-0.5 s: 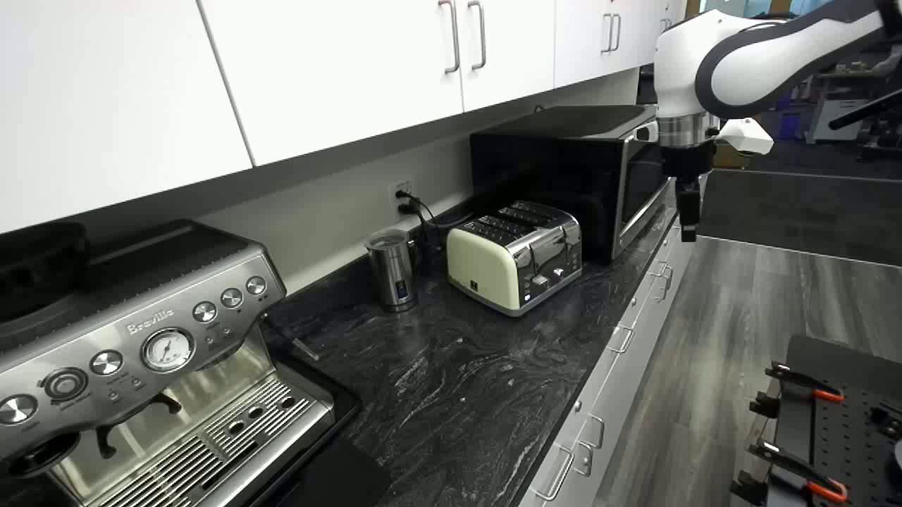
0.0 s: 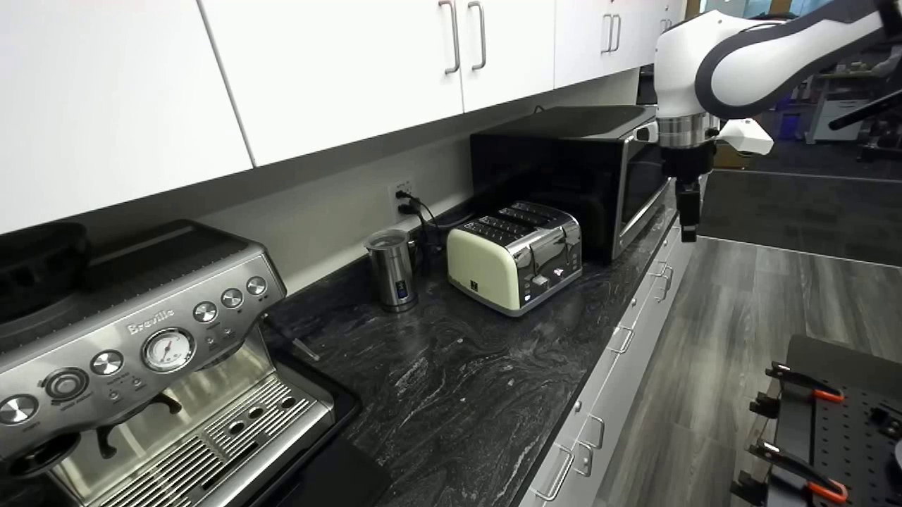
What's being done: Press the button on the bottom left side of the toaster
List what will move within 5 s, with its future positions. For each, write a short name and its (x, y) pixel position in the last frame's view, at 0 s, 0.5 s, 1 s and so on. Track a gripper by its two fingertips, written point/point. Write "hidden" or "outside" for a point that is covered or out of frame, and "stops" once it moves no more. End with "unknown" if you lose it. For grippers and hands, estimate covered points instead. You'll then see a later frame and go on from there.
robot gripper: (688, 241)/(689, 232) (677, 248)/(679, 239) (657, 256)/(660, 248) (588, 271)/(605, 264) (574, 280)/(592, 269) (552, 288)/(561, 280) (557, 297)/(555, 287) (550, 302)/(545, 290) (539, 299)/(535, 290) (530, 300)/(528, 293) (527, 299)/(525, 293)

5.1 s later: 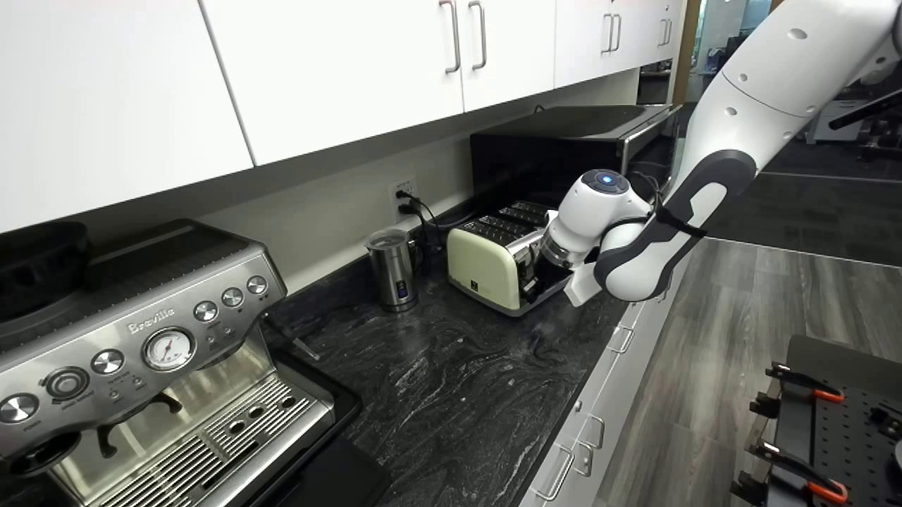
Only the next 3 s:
robot gripper: (526, 299)/(524, 293) (525, 299)/(523, 293) (524, 299)/(522, 293) (527, 298)/(525, 292) (539, 295)/(537, 289) (551, 292)/(548, 286) (558, 290)/(555, 284)

